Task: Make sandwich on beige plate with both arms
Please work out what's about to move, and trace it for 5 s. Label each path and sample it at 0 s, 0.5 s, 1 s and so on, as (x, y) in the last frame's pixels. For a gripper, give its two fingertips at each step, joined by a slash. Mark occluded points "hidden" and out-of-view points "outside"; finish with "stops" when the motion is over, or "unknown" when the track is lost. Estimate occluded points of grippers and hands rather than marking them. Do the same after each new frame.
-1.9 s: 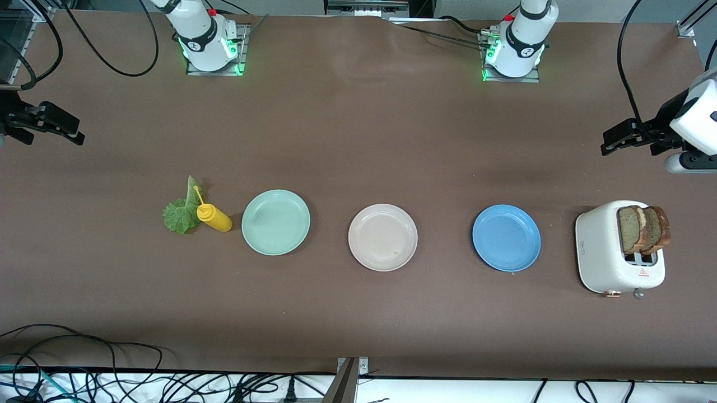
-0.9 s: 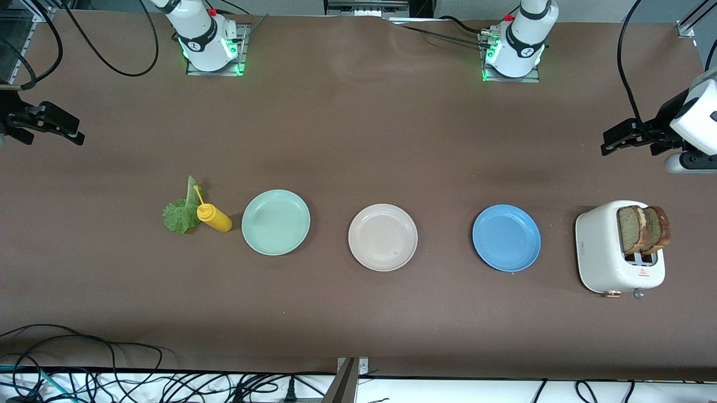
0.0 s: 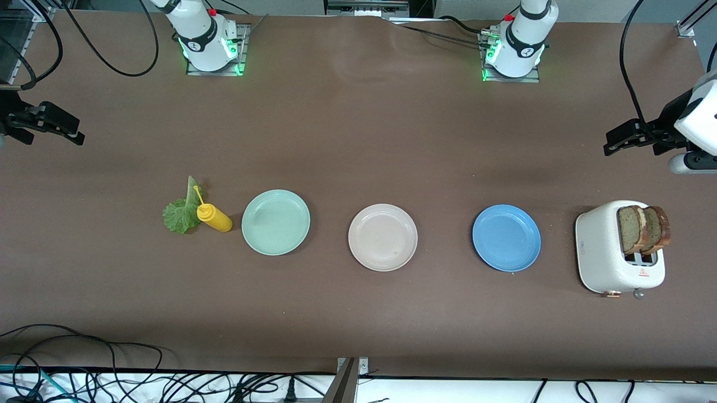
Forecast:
robot's left gripper: (606, 151)/(652, 150) (609, 155)/(654, 153) (610, 190)/(651, 187) (617, 212)/(657, 209) (626, 225)/(665, 223) (624, 233)/(661, 230) (620, 235)/(657, 233) (613, 239)/(650, 237) (610, 240)/(638, 240) (629, 239)/(636, 240) (634, 240)/(640, 240)

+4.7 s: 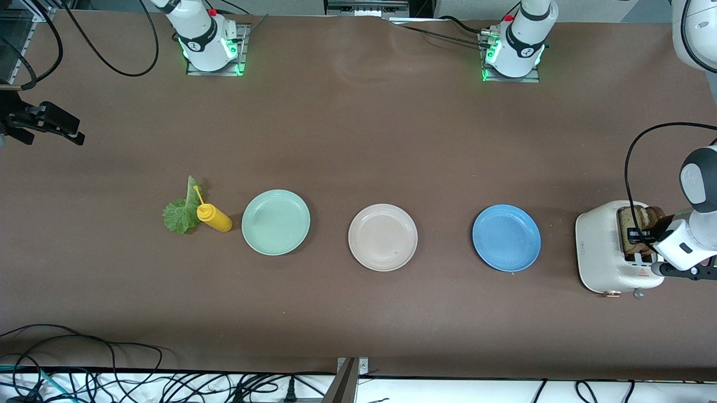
brown bread slice: (633, 231) (636, 232) (633, 234) (585, 233) (532, 232) (477, 225) (426, 228) (404, 233) (390, 238) (384, 240) (383, 241)
robot's left gripper: (632, 240)/(638, 240) (639, 239)/(645, 240) (641, 240)/(646, 241) (609, 247)/(613, 247) (550, 245)/(552, 243) (485, 234)/(487, 233) (434, 239)/(435, 238) (413, 242)/(415, 241) (397, 247)/(399, 246) (392, 247)/(394, 246) (385, 248)/(390, 246)
robot's right gripper: (33, 140)/(80, 141) (33, 140)/(80, 141) (33, 140)/(80, 141) (34, 140)/(80, 141) (34, 140)/(80, 141) (34, 140)/(80, 141) (34, 140)/(81, 141) (34, 140)/(81, 141) (34, 140)/(81, 141) (44, 144)/(89, 144) (65, 158)/(106, 159)

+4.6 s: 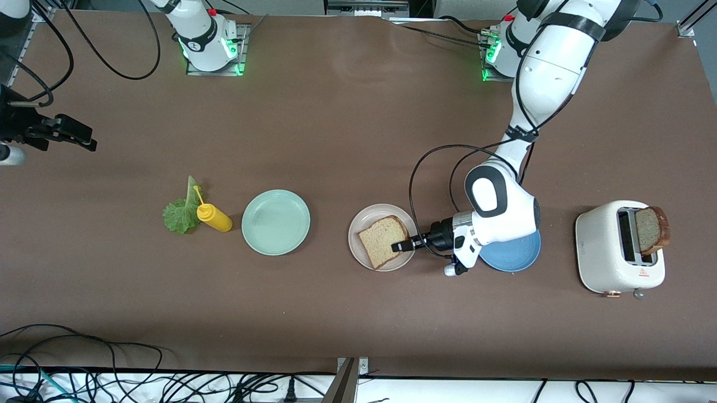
green lettuce leaf: (183, 212) (183, 212) (183, 212) (183, 212) (183, 212) (183, 212) (183, 212) (182, 213) (181, 215) (175, 218) (162, 214)
robot's left gripper: (392, 248)/(394, 247) (385, 250)/(393, 247) (389, 252)/(405, 247) (396, 256)/(414, 252) (405, 261)/(424, 256) (433, 261)/(456, 256) (486, 243)/(516, 241) (528, 227)/(561, 225) (557, 211)/(592, 210) (556, 189)/(592, 190) (574, 175)/(611, 175)
robot's right gripper: (48, 146)/(93, 147) (74, 164)/(114, 164) (97, 172)/(134, 172) (115, 180)/(150, 180) (139, 183)/(171, 182) (160, 186)/(189, 185) (169, 195)/(197, 193) (174, 197)/(198, 196) (186, 198)/(188, 198) (180, 202)/(181, 202) (167, 195)/(169, 195)

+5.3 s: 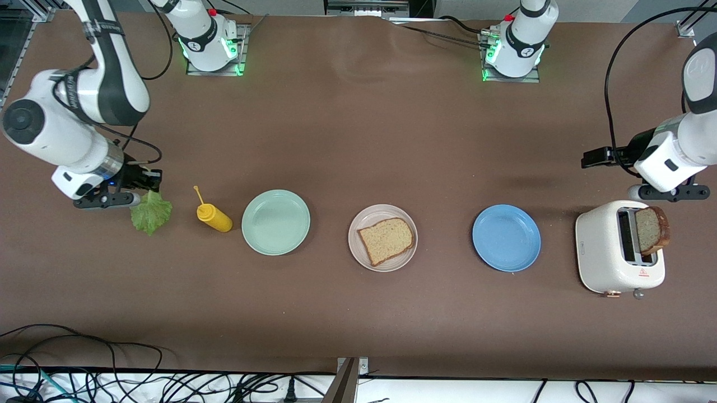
green lettuce leaf: (151, 210) (140, 210) (185, 214) (251, 213) (316, 230) (352, 233) (361, 232) (368, 231) (375, 231) stops
robot's left gripper: (583, 164)/(621, 164) (586, 154)/(625, 156) (601, 141)/(644, 143) (595, 147)/(637, 146) (591, 144)/(634, 149) (594, 144)/(637, 156) (608, 153)/(654, 161) (607, 153)/(654, 160) (599, 151)/(645, 160) (599, 154)/(645, 162) (633, 176)/(676, 177)
robot's right gripper: (153, 189)/(155, 189) (140, 186)/(142, 186) (189, 189)/(191, 190) (262, 196)/(264, 197) (334, 225)/(335, 226) (369, 229)/(370, 230) (383, 221)/(384, 222) (385, 221)/(390, 226) (375, 216)/(394, 234) (332, 212)/(361, 229) (260, 212)/(297, 219)

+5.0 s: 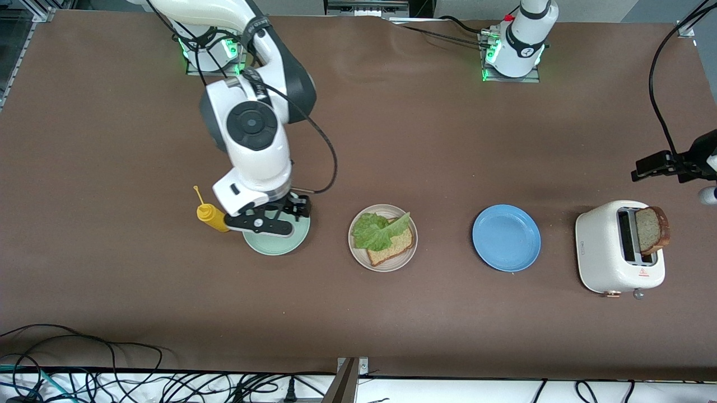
brown bread slice: (651, 231) (651, 231) (651, 231) (651, 231) (651, 231) (650, 231) (652, 235) (665, 241) (658, 243) (620, 234) (589, 225)
robot's left gripper: (634, 177)/(677, 178) (644, 197)/(687, 195) (643, 214)/(686, 213) (646, 224)/(686, 221) (643, 232)/(674, 230) (649, 232)/(655, 232) (653, 236)/(659, 236) (675, 242)/(680, 241) (675, 240)/(679, 239) (627, 232)/(631, 232) (583, 222)/(586, 222)
robot's right gripper: (256, 212)/(294, 218) (205, 219)/(246, 213) (170, 220)/(206, 204) (156, 208)/(182, 184) (151, 205)/(165, 175) (163, 213)/(170, 182) (175, 227)/(182, 196) (195, 234)/(200, 204) (209, 237)/(214, 207) (223, 233)/(226, 212) (227, 227)/(227, 221)

